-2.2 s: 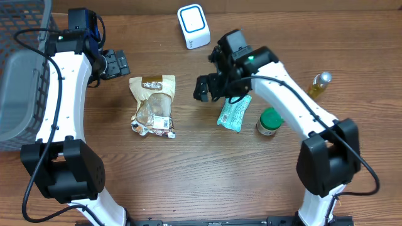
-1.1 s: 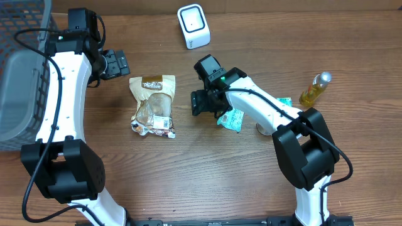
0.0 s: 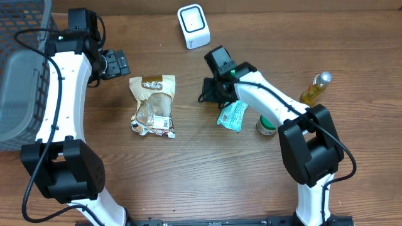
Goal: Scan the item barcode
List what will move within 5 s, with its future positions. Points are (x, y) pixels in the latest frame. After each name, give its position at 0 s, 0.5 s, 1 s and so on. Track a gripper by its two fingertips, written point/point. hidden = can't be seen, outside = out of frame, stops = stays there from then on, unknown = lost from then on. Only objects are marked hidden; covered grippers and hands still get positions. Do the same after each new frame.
beige and brown snack pouch: (153, 105) (153, 105) (153, 105) (165, 106) (188, 107) (194, 107) stops
teal flat packet: (234, 112) (240, 112) (243, 110) stops
robot's right gripper: (211, 98)/(211, 98) (211, 94)/(214, 94) (139, 97)/(158, 89) (147, 110)/(164, 102) (183, 109)/(204, 105) (199, 100)/(228, 97) (212, 95)/(241, 93) (211, 94)/(241, 93) (211, 93)/(240, 92) (206, 89)/(236, 88) (205, 89)/(234, 88)

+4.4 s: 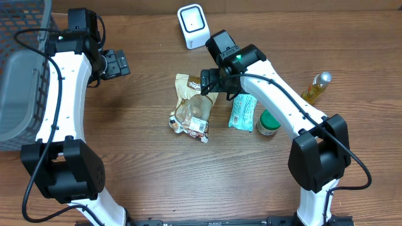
robot's right gripper: (207, 89)/(236, 88) (205, 89)/(234, 89) (198, 75)/(227, 75) (193, 88)/(220, 89) (193, 93)/(220, 92) (191, 90)/(218, 89) stops

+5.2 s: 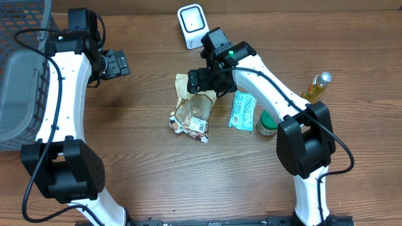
robot's left gripper: (93, 81)/(124, 71) (93, 81)/(124, 71) (93, 81)/(124, 71) (93, 81)/(124, 71) (93, 81)/(124, 71) (93, 81)/(124, 71) (111, 81)/(138, 68) (155, 95)/(176, 88) (167, 128)/(182, 123) (169, 128)/(176, 125) (163, 125)/(163, 125)
robot's right gripper: (191, 90)/(218, 89) (191, 90)/(218, 89) (191, 90)/(218, 89) (191, 90)/(218, 89) (191, 90)/(218, 89) (191, 90)/(218, 89) (190, 90)/(217, 89) (207, 80)/(233, 84) (212, 78)/(238, 83) stops

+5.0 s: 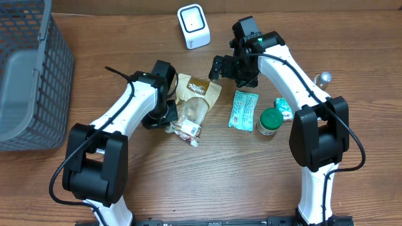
beige and brown snack pouch: (192, 108) (173, 111) (173, 111) (174, 111) (175, 110) (176, 109) (178, 108) (181, 107) (187, 114) stops
robot's left gripper: (163, 125)/(163, 125) (131, 117)/(137, 117) (152, 105)/(162, 104) (157, 122)/(168, 121) (157, 114)/(172, 113) (156, 117)/(174, 115) (153, 118)/(169, 116) (155, 117)/(172, 114) (154, 117)/(170, 113) (154, 114)/(170, 110) (159, 119)/(174, 114)
robot's right gripper: (212, 78)/(238, 83) (212, 78)/(238, 83) (212, 78)/(238, 83) (212, 78)/(238, 83) (206, 65)/(223, 68) (183, 96)/(185, 96) (200, 112)/(202, 112) (190, 93)/(193, 93) (207, 119)/(208, 119) (198, 107)/(222, 107) (195, 105)/(218, 106)

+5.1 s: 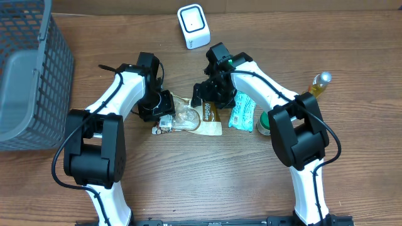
beige and brown snack pouch: (187, 115) (185, 115) (183, 116) (182, 116) (182, 116) (185, 112) (184, 108) (184, 105) (184, 101) (190, 54) (196, 15)
robot's left gripper: (159, 119)/(174, 114) (159, 119)/(173, 115) (158, 119)/(172, 115) (158, 119)/(172, 115) (156, 116)/(180, 108) (136, 93)/(160, 83) (111, 94)/(139, 88) stops
robot's right gripper: (194, 106)/(216, 107) (187, 109)/(200, 112) (183, 111)/(195, 113) (185, 111)/(190, 111) (187, 112)/(189, 112) (191, 107)/(191, 107) (190, 103)/(190, 103) (191, 105)/(191, 105) (189, 94)/(189, 94) (199, 56)/(199, 56) (204, 17)/(204, 17)

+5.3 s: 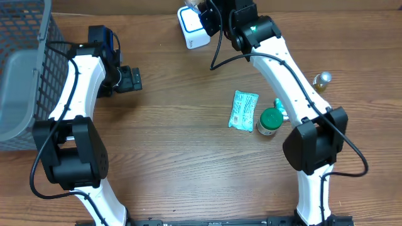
beige and brown snack pouch: (200, 3) (199, 4) (199, 5) (197, 8) (194, 13) (191, 17) (191, 16) (194, 24) (205, 87) (201, 113) (191, 114)
robot's right gripper: (203, 7)/(203, 7) (204, 11)/(204, 11) (204, 9)/(204, 9) (204, 18)/(204, 18) (199, 27)/(200, 27) (197, 34)/(197, 34) (197, 38)/(197, 38) (202, 27)/(202, 27) (205, 86)/(206, 85) (203, 101)/(214, 97) (206, 88)/(233, 82)

